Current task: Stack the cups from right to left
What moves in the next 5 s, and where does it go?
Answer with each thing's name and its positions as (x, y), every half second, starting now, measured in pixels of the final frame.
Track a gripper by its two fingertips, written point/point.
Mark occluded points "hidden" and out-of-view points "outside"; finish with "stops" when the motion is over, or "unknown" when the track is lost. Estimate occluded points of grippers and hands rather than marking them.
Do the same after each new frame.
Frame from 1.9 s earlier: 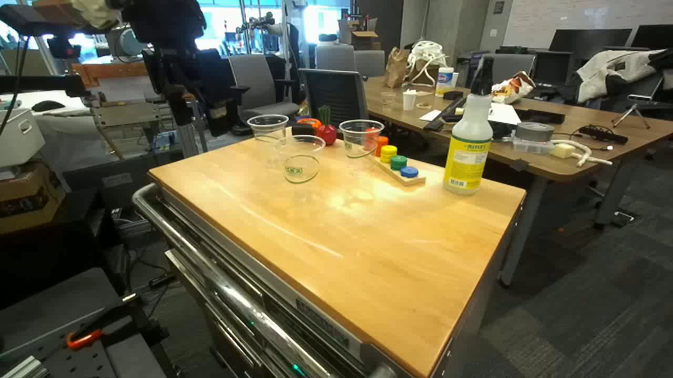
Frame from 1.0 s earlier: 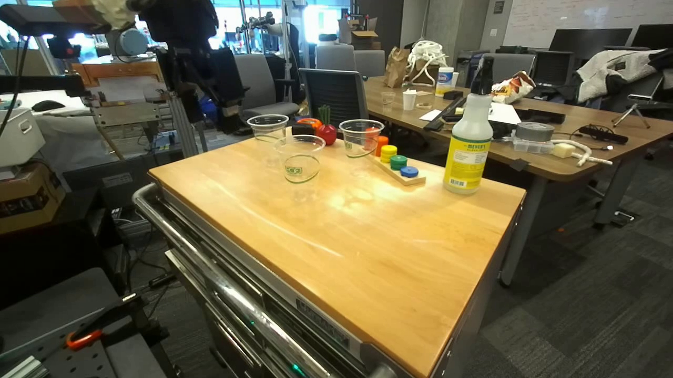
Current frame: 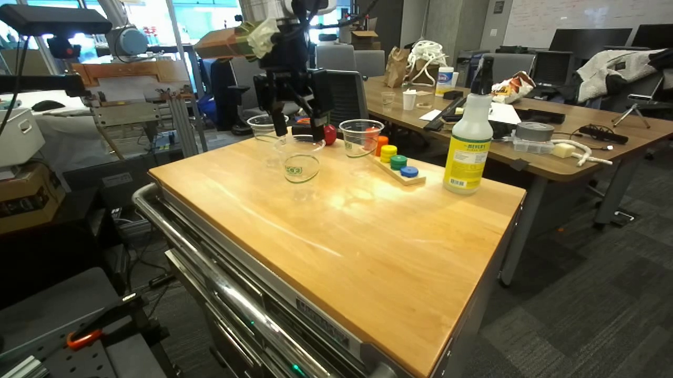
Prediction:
clear plastic cup: (302, 168) (302, 168) (299, 166) (292, 157) (292, 123) (315, 75) (342, 79) (356, 85) (354, 92) (352, 100) (354, 117)
gripper: (318, 140)/(283, 136) (331, 161)/(303, 155) (318, 161)/(310, 157) (307, 159)/(305, 158) (302, 114)/(300, 113) (331, 58)/(329, 57) (365, 65)/(363, 65) (373, 62)/(371, 61) (373, 72)/(371, 71) (365, 87)/(363, 87) (371, 106)/(369, 106)

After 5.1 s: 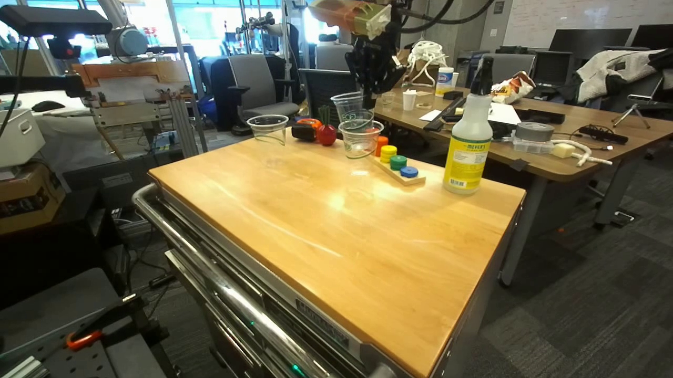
clear plastic cup: (354, 120) (355, 141) (355, 144) (355, 144) (355, 144) (349, 145) (338, 121) (283, 69) (251, 80) (254, 92) (257, 105)
clear plastic cup: (360, 146) (357, 148) (356, 149) (355, 149) (355, 149) (350, 150) (339, 126) (284, 74) (252, 84) (255, 97) (258, 109)
gripper: (370, 110)/(368, 109) (372, 119)/(365, 115) (383, 118)/(356, 106) (384, 129)/(351, 115) (377, 150)/(356, 142) (362, 153)/(360, 152) (349, 130)/(348, 129) (292, 69)/(291, 69) (262, 79)/(261, 79) (274, 91)/(273, 90) (272, 105)/(271, 105)

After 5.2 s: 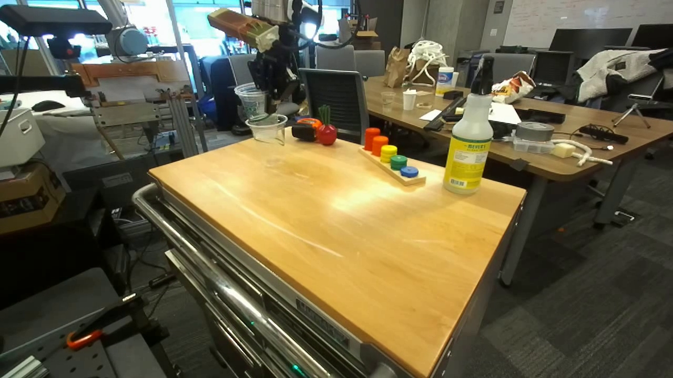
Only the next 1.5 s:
clear plastic cup: (258, 110) (261, 119) (264, 128) (266, 134)
clear plastic cup: (260, 114) (262, 123) (265, 131) (267, 138)
gripper: (272, 114)/(270, 114) (277, 120)/(262, 113) (288, 112)/(259, 101) (285, 90)/(256, 83)

